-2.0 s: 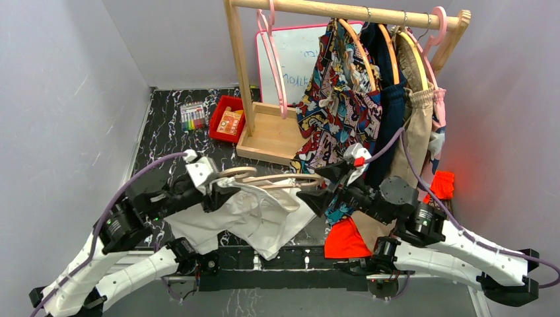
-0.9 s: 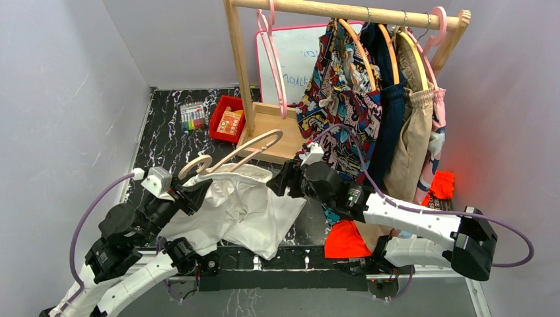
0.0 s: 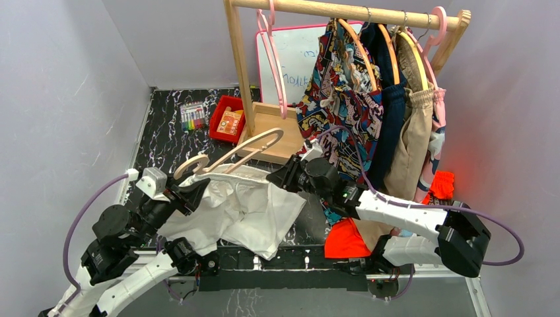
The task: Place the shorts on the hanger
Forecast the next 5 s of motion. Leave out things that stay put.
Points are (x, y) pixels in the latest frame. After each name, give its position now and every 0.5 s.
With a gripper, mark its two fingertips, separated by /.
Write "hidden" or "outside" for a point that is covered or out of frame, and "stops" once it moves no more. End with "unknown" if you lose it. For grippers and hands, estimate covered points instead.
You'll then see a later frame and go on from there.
white shorts: (236, 211) (229, 197) (241, 207) (248, 201) (247, 206) (249, 207) (252, 205) (256, 202) (269, 192) (263, 198) (264, 202)
beige wooden hanger: (220, 164) (211, 154) (238, 173) (241, 161) (245, 171) (254, 176) (264, 175) (269, 176) stops
robot's left gripper: (200, 170)/(209, 176) (185, 159)/(194, 167) (219, 176)/(227, 183) (218, 161)/(227, 169) (221, 177)/(229, 184) (229, 180)/(236, 188) (233, 179)/(240, 187) (244, 178)/(251, 185) (256, 161)/(263, 170) (263, 166)/(264, 168) (261, 172)/(262, 174)
robot's right gripper: (268, 175)/(272, 176) (277, 144)/(277, 144) (300, 167)/(300, 167) (311, 141)/(311, 141) (314, 166)/(314, 166) (319, 160)/(319, 160) (326, 158)/(326, 158) (314, 157)/(314, 157) (284, 142)/(284, 142) (270, 154)/(270, 154) (270, 164)/(273, 162)

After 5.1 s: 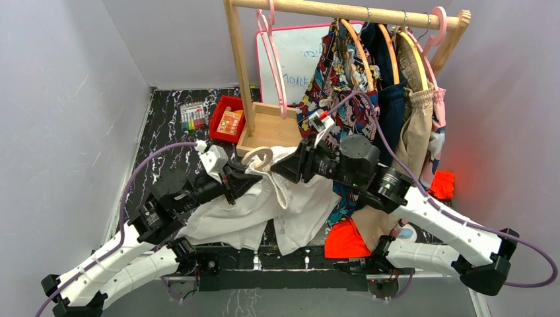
white shorts: (264, 203) (263, 209) (265, 211) (266, 214) (264, 216) (261, 217) (263, 213) (265, 212) (266, 213) (268, 214) (271, 211)
beige wooden hanger: (273, 174) (273, 183) (279, 190) (279, 190) (280, 193) (281, 195) (285, 188) (287, 186) (286, 188) (286, 190) (291, 185)
robot's left gripper: (260, 172)/(261, 174) (257, 181)/(258, 184) (262, 189)/(263, 191) (264, 190)/(264, 192) (260, 189)/(262, 194) (252, 187)/(253, 190) (232, 173)/(233, 175) (228, 164)/(230, 166) (240, 157)/(255, 178) (221, 159)/(239, 184) (224, 170)/(239, 189)
robot's right gripper: (271, 166)/(276, 162) (286, 176)/(295, 162) (277, 174)/(283, 154) (266, 171)/(267, 167) (269, 172)/(269, 172) (278, 171)/(278, 171) (294, 165)/(294, 165) (295, 162)/(295, 162) (293, 167)/(293, 167) (300, 167)/(300, 167) (309, 161)/(309, 161)

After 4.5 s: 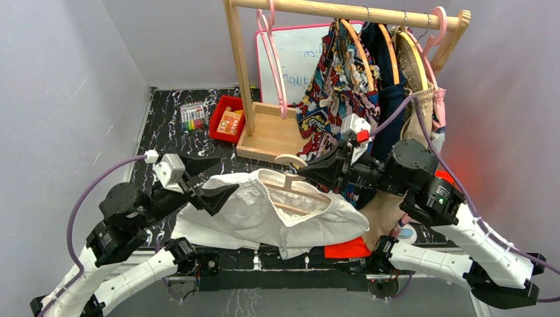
white shorts: (268, 214) (271, 211) (273, 209) (274, 209) (274, 210) (275, 211) (275, 214) (276, 217) stops
beige wooden hanger: (286, 190) (291, 185) (296, 182) (296, 183) (296, 185) (296, 187) (295, 190) (293, 194) (292, 197) (291, 200) (286, 195)
robot's left gripper: (221, 158)/(239, 182) (225, 168)/(240, 188) (234, 180)/(246, 202) (246, 182)/(253, 197) (239, 180)/(240, 182) (235, 178)/(236, 179) (217, 162)/(236, 191) (264, 166)/(269, 201) (276, 182)/(276, 208) (276, 198)/(276, 201) (269, 196)/(269, 200)
robot's right gripper: (299, 167)/(299, 167) (308, 162)/(308, 162) (311, 160)/(311, 160) (311, 164)/(311, 164) (311, 165)/(311, 165) (311, 165)/(311, 165) (309, 167)/(309, 167) (300, 175)/(300, 175) (300, 176)/(300, 176) (298, 176)/(298, 176) (303, 189)/(307, 170)

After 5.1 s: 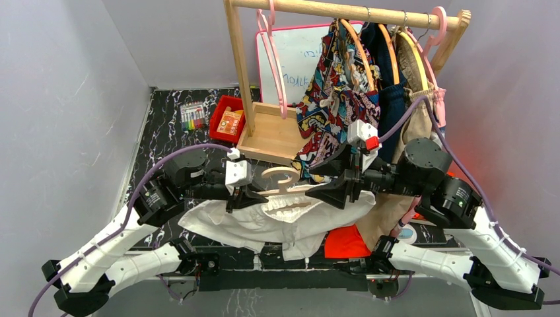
white shorts: (277, 220) (280, 220) (283, 220) (285, 221) (285, 203) (285, 183) (290, 190) (278, 166) (285, 184) (277, 174) (269, 172)
beige wooden hanger: (285, 194) (286, 194) (288, 193) (289, 193) (297, 172) (306, 149) (303, 157) (300, 130) (289, 149) (323, 147) (326, 143)
robot's left gripper: (269, 196)/(269, 200) (271, 198)/(270, 201) (272, 195)/(272, 198) (275, 194)/(275, 198) (268, 170)/(270, 204) (178, 134)/(206, 173) (130, 127)/(168, 159) (122, 122)/(163, 149) (75, 120)/(123, 142) (91, 120)/(138, 141) (70, 121)/(118, 142)
robot's right gripper: (303, 190)/(307, 170) (284, 194)/(286, 176) (286, 196)/(287, 182) (284, 191)/(284, 187) (285, 183)/(285, 183) (287, 145)/(287, 145) (292, 154)/(292, 154) (287, 121)/(287, 121) (292, 145)/(292, 145) (281, 123)/(281, 123) (311, 139)/(311, 139)

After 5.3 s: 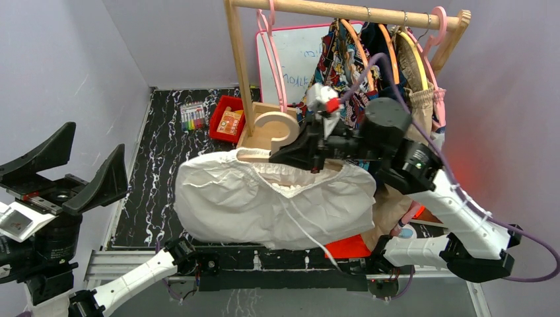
white shorts: (277, 200) (284, 202) (292, 210) (293, 212) (293, 213) (285, 206) (284, 196) (283, 198) (282, 198) (282, 199) (284, 203)
beige wooden hanger: (280, 160) (291, 165) (295, 173) (296, 175) (294, 176) (280, 168) (267, 163) (266, 162) (270, 163) (272, 168) (276, 174)
robot's left gripper: (73, 121)/(121, 142) (181, 119)/(211, 158) (267, 144)/(274, 184) (271, 156)/(275, 181) (275, 175)/(275, 180) (259, 171)/(259, 175) (251, 166)/(252, 170) (251, 166)/(252, 170) (253, 166)/(255, 170) (255, 170)/(256, 174) (261, 183)/(262, 187)
robot's right gripper: (270, 155)/(270, 155) (283, 158)/(283, 158) (286, 166)/(286, 166) (287, 169)/(287, 169) (287, 171)/(287, 171) (308, 167)/(316, 146) (326, 145)/(337, 133) (323, 141)/(326, 139) (313, 145)/(313, 145) (305, 170)/(313, 149) (313, 172)/(317, 145)

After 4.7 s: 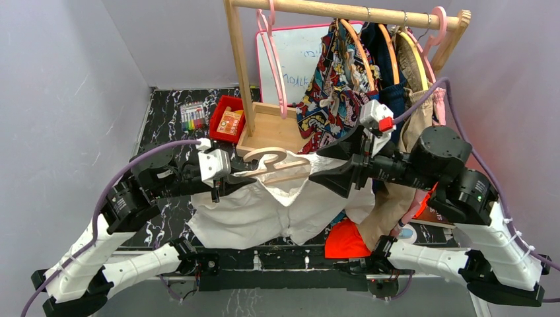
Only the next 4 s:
white shorts: (282, 201) (285, 205) (288, 209) (290, 212) (292, 214) (294, 214) (291, 216) (279, 226) (273, 232)
beige wooden hanger: (272, 172) (279, 175) (285, 178) (288, 180) (291, 180) (294, 180) (292, 187) (278, 212) (268, 244)
robot's left gripper: (256, 174)/(257, 178) (262, 183)/(262, 187) (266, 183)/(267, 187) (271, 184)/(271, 188) (269, 177)/(270, 192) (263, 165)/(266, 198) (270, 174)/(271, 188) (269, 175)/(270, 185) (265, 178)/(265, 180)
robot's right gripper: (309, 174)/(316, 151) (303, 175)/(306, 149) (286, 186)/(287, 164) (280, 179)/(280, 174) (280, 172)/(280, 172) (286, 171)/(286, 170) (284, 172)/(284, 171) (292, 184)/(294, 164) (293, 188)/(295, 171)

